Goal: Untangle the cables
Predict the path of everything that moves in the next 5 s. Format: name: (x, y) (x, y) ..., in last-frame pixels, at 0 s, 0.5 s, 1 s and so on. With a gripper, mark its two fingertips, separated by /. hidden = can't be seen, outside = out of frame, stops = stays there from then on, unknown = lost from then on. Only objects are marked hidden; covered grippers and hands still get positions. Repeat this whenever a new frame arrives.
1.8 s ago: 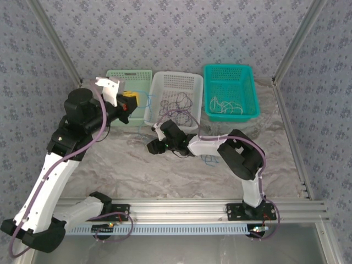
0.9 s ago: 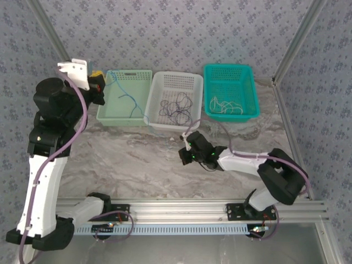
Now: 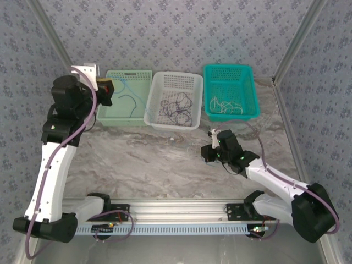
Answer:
long blue cable: (140, 107) (137, 110) (138, 112) (138, 113) (137, 111) (132, 100) (126, 90) (123, 81) (122, 74) (116, 68) (118, 81)
thin white cable: (193, 150) (167, 143) (164, 144) hidden hidden hidden hidden hidden hidden hidden hidden
robot's left gripper: (111, 81)/(111, 81) (123, 88)/(123, 88) (127, 89)/(128, 89) (125, 92)/(125, 92) (126, 93)/(126, 93) (126, 93)/(126, 93) (108, 74)/(108, 74) (80, 41)/(80, 41) (89, 37)/(89, 37) (98, 46)/(98, 46) (105, 58)/(105, 58)
robot's right gripper: (202, 150)/(203, 149) (201, 154)/(210, 152) (181, 149)/(192, 146) (164, 153)/(174, 148) (162, 158)/(170, 149) (159, 152)/(162, 148) (167, 155)/(167, 155) (177, 158)/(177, 158) (183, 161)/(184, 161) (184, 164)/(184, 164) (179, 161)/(179, 161)

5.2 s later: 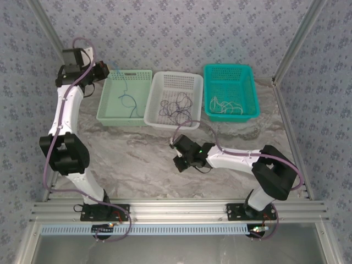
long blue cable: (124, 91) (134, 102) stops
short blue cable: hidden hidden (210, 160) (210, 160) (210, 160) (210, 160) (209, 160) (207, 161) (206, 148) (198, 138) (194, 138)
robot's left gripper: (107, 69)/(107, 69) (113, 86)/(122, 83) (119, 101)/(134, 98) (128, 109)/(143, 108) (131, 110)/(146, 109) (131, 110)/(146, 109) (132, 111)/(147, 110) (134, 112)/(148, 111) (163, 121)/(173, 127) (184, 133)/(190, 140) (187, 133)/(190, 138)
robot's right gripper: (178, 162)/(179, 161) (179, 151)/(189, 146) (208, 153)/(219, 153) (210, 162)/(221, 161) (209, 162)/(220, 164) (210, 160)/(221, 164) (210, 161)/(219, 165) (216, 161)/(216, 161) (215, 147)/(215, 147) (207, 135)/(207, 135) (201, 135)/(201, 135)

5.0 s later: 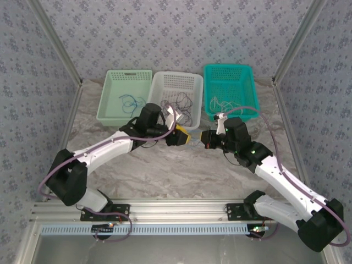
short blue cable: (194, 138) (190, 146) (187, 152) (187, 149) (188, 137) (189, 137) (189, 137) (189, 137) (190, 133) (191, 124) (190, 116)
robot's left gripper: (187, 133)/(190, 138) (185, 129)/(185, 130) (174, 123)/(177, 128) (162, 112)/(171, 120) (182, 135)/(187, 144) (187, 143)/(189, 148) (182, 139)/(187, 146) (181, 136)/(185, 143) (179, 136)/(181, 138) (184, 135)/(184, 135) (186, 135)/(186, 135)
robot's right gripper: (201, 135)/(201, 135) (196, 141)/(196, 141) (194, 147)/(194, 147) (195, 143)/(196, 143) (196, 129)/(196, 129) (196, 130)/(196, 130) (196, 130)/(196, 130) (196, 130)/(197, 130) (197, 129)/(197, 129) (202, 122)/(202, 122) (198, 113)/(199, 113)

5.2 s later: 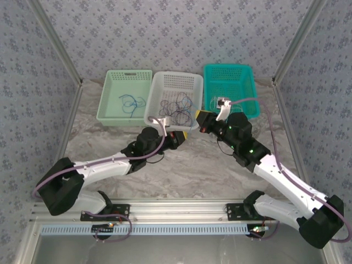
short blue cable: (188, 113) (186, 117) (183, 119) (182, 119) (182, 119) (182, 117) (181, 115) (179, 115) (179, 125) (177, 132) (177, 138)
robot's left gripper: (186, 134)/(186, 134) (153, 129)/(163, 126) (163, 121)/(174, 123) (173, 114)/(180, 118) (178, 116)/(182, 118) (175, 113)/(182, 116) (175, 112)/(181, 114) (178, 113)/(179, 114) (170, 113)/(170, 113) (159, 122)/(159, 122) (144, 112)/(146, 113)
robot's right gripper: (197, 111)/(198, 112) (199, 114)/(199, 114) (193, 120)/(193, 120) (190, 118)/(190, 118) (189, 115)/(189, 115) (190, 118)/(190, 118) (188, 115)/(189, 115) (186, 116)/(186, 116) (190, 128)/(191, 128) (188, 137)/(188, 137) (189, 137)/(190, 137)

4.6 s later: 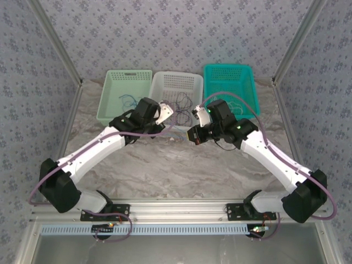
short blue cable: (176, 133) (178, 140) (180, 136) (179, 132) (178, 128) (178, 128) (183, 142) (182, 152) (178, 157) stops
robot's left gripper: (158, 120)/(158, 121) (143, 111)/(145, 112) (147, 118)/(161, 126) (161, 131)/(172, 138) (158, 128)/(171, 135) (167, 128)/(167, 128) (169, 136)/(169, 136) (172, 145)/(172, 145) (173, 144)/(173, 144) (171, 142)/(171, 142) (169, 139)/(169, 139)
robot's right gripper: (188, 136)/(188, 136) (190, 138)/(190, 138) (196, 132)/(196, 132) (194, 124)/(194, 124) (192, 124)/(192, 124) (190, 128)/(190, 128) (191, 130)/(201, 130) (183, 145)/(192, 148) (175, 153)/(181, 155) (175, 157)/(182, 158) (175, 160)/(183, 162)

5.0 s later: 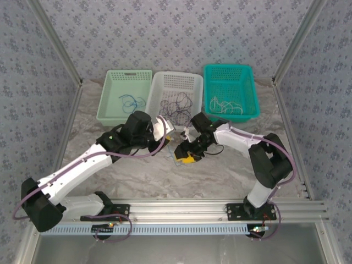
short blue cable: (175, 157) (175, 155) (175, 151) (173, 146) (169, 140) (151, 123) (132, 104) (123, 104) stops
thin white cable: (185, 158) (185, 158) (185, 158) (185, 158) (185, 158) (185, 158) (185, 158) (185, 158) (185, 158) (187, 153) (193, 143)
robot's left gripper: (169, 139)/(169, 139) (167, 134)/(167, 134) (169, 128)/(169, 128) (156, 126)/(156, 126) (157, 126)/(157, 126) (146, 114)/(146, 114) (118, 82)/(118, 82) (112, 89)/(116, 89) (113, 105)/(130, 102) (127, 110)/(145, 111) (164, 130)/(174, 137)
robot's right gripper: (175, 160)/(183, 162) (175, 159)/(183, 161) (173, 160)/(179, 162) (184, 152)/(184, 152) (181, 133)/(194, 140) (201, 117)/(216, 121) (207, 126)/(223, 128) (198, 149)/(211, 150) (191, 162)/(200, 162) (196, 154)/(196, 154) (202, 143)/(203, 143)

